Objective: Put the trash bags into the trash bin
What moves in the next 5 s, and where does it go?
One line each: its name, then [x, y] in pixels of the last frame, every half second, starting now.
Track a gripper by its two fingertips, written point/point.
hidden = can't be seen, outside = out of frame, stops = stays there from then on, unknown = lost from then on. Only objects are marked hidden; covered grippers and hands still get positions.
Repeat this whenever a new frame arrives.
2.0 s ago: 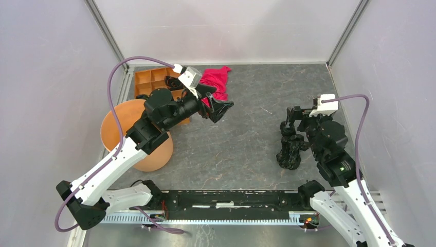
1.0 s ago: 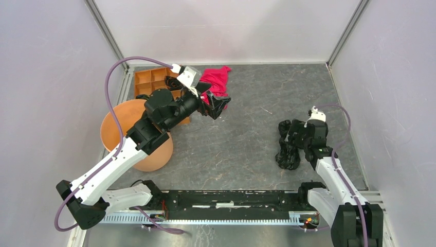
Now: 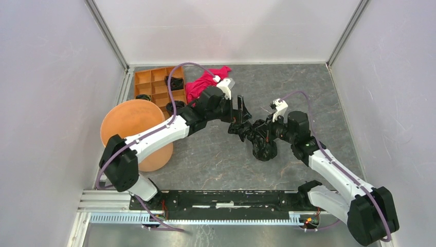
black trash bag: [259, 141] [263, 139] [265, 137] [263, 137] [249, 125] [248, 118] [233, 115] [238, 115] [247, 116] [255, 124] [256, 125]
robot's left gripper: [235, 114]/[250, 116] [235, 125]/[248, 125] [238, 124]/[250, 123] [243, 119]/[246, 119] [237, 99]/[237, 99] [234, 99]/[234, 99] [230, 97]/[230, 97] [227, 95]/[227, 95] [217, 91]/[233, 95] [220, 97]/[237, 100] [228, 107]/[242, 107]
robot's right gripper: [256, 128]/[256, 128] [260, 128]/[260, 128] [262, 123]/[262, 123] [256, 127]/[256, 127] [259, 134]/[267, 131] [258, 121]/[272, 113] [234, 136]/[250, 123] [240, 136]/[250, 131] [253, 130]/[253, 130] [271, 143]/[271, 143] [267, 144]/[267, 144]

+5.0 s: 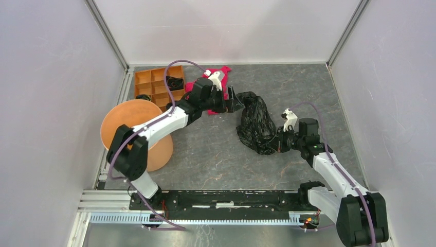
black trash bag: [256, 125] [253, 131] [249, 137] [245, 134] [229, 93] [219, 97] [221, 124] [222, 143] [222, 144] [223, 143] [234, 141]
robot's left gripper: [228, 106]/[242, 106] [234, 108]/[244, 106] [237, 119]/[247, 114] [239, 112]/[239, 112] [216, 73]/[216, 73] [237, 150]/[237, 150] [231, 159]/[243, 165] [209, 148]/[226, 155] [198, 143]/[215, 147] [203, 150]/[220, 155] [222, 161]/[233, 164]
robot's right gripper: [267, 144]/[267, 144] [257, 152]/[257, 152] [251, 158]/[251, 158] [251, 161]/[251, 161] [265, 132]/[280, 127] [259, 139]/[275, 133] [246, 150]/[259, 141] [237, 162]/[247, 146] [228, 170]/[236, 153] [240, 147]/[240, 147] [249, 141]/[249, 141]

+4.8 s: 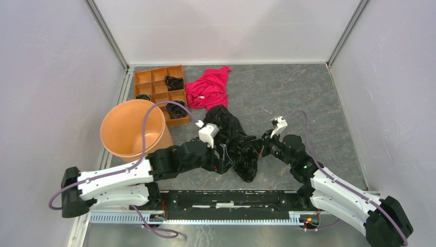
black trash bag: [233, 141] [235, 142] [235, 141] [237, 141] [239, 142] [247, 110] [252, 76] [243, 102] [241, 128] [243, 141] [247, 141]
robot's left gripper: [218, 157]/[233, 163] [223, 150]/[236, 151] [218, 150]/[233, 150] [227, 143]/[236, 141] [225, 139]/[225, 139] [241, 78]/[241, 78] [226, 125]/[226, 125] [217, 111]/[217, 111] [216, 119]/[216, 119] [199, 123]/[215, 126] [210, 135]/[223, 136]
robot's right gripper: [249, 142]/[249, 142] [250, 143]/[250, 143] [249, 138]/[249, 138] [249, 136]/[249, 136] [258, 142]/[258, 142] [268, 101]/[268, 101] [259, 143]/[259, 143] [268, 115]/[268, 115] [261, 124]/[261, 124] [263, 117]/[263, 117] [259, 99]/[259, 99]

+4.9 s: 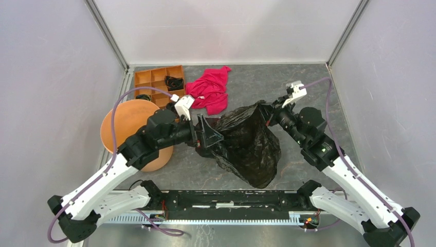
black trash bag: [247, 143] [250, 130] [253, 116] [251, 120] [254, 115] [255, 113] [244, 124] [234, 131] [229, 131] stops
robot's left gripper: [209, 135]/[222, 137] [237, 93]/[240, 94] [208, 109]/[225, 113] [220, 138]/[233, 139] [230, 117]/[230, 117] [212, 98]/[212, 98] [219, 114]/[219, 114] [234, 114]/[234, 114] [237, 113]/[237, 113] stops
robot's right gripper: [259, 103]/[259, 103] [278, 85]/[278, 85] [278, 99]/[278, 99] [275, 106]/[275, 106] [281, 104]/[281, 104] [295, 104]/[295, 104] [255, 120]/[255, 120] [236, 126]/[237, 124] [222, 137]/[236, 124] [217, 129]/[235, 118] [214, 126]/[232, 118]

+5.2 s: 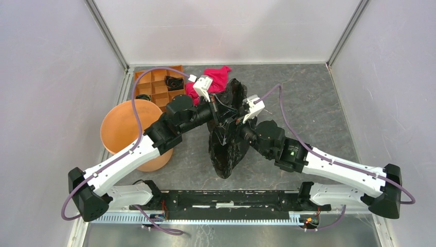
black trash bag: [228, 130] [227, 124] [236, 121] [260, 119] [277, 123] [283, 122] [280, 107] [246, 104] [237, 106] [233, 109] [230, 111]
orange trash bin: [136, 135] [136, 135] [136, 135] [139, 135] [148, 134] [201, 133] [217, 137] stops
robot's left gripper: [237, 111]/[237, 111] [233, 109]/[237, 110] [186, 107]/[206, 109] [156, 120]/[178, 118] [179, 126]/[180, 126] [223, 137]/[223, 138] [237, 141]/[250, 151] [195, 123]/[207, 140] [192, 122]/[205, 136] [204, 123]/[224, 129] [194, 126]/[207, 138]
robot's right gripper: [214, 126]/[232, 117] [224, 115]/[224, 115] [251, 113]/[251, 113] [272, 112]/[272, 112] [280, 107]/[280, 107] [291, 99]/[291, 99] [284, 86]/[284, 86] [243, 87]/[243, 87] [247, 74]/[247, 74] [235, 78]/[235, 78] [233, 73]/[233, 73]

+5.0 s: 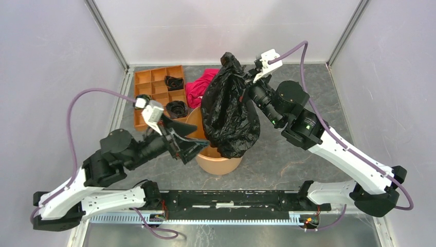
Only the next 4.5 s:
black trash bag: [230, 111] [229, 107] [223, 117] [216, 130] [215, 134] [215, 131] [214, 129] [213, 128] stops
robot's left gripper: [199, 128]/[211, 141] [229, 133]/[245, 143] [208, 136]/[222, 149] [185, 118]/[202, 124] [186, 119]/[207, 123] [201, 113]/[207, 114] [199, 120]/[199, 120] [191, 118]/[191, 118] [191, 117]/[191, 117] [182, 119]/[200, 123]
robot's right gripper: [232, 73]/[232, 73] [226, 75]/[226, 75] [213, 99]/[213, 99] [215, 125]/[215, 125] [213, 134]/[213, 134] [222, 125]/[222, 125] [219, 129]/[222, 125] [223, 135]/[232, 121] [232, 123]/[232, 123] [226, 105]/[226, 105]

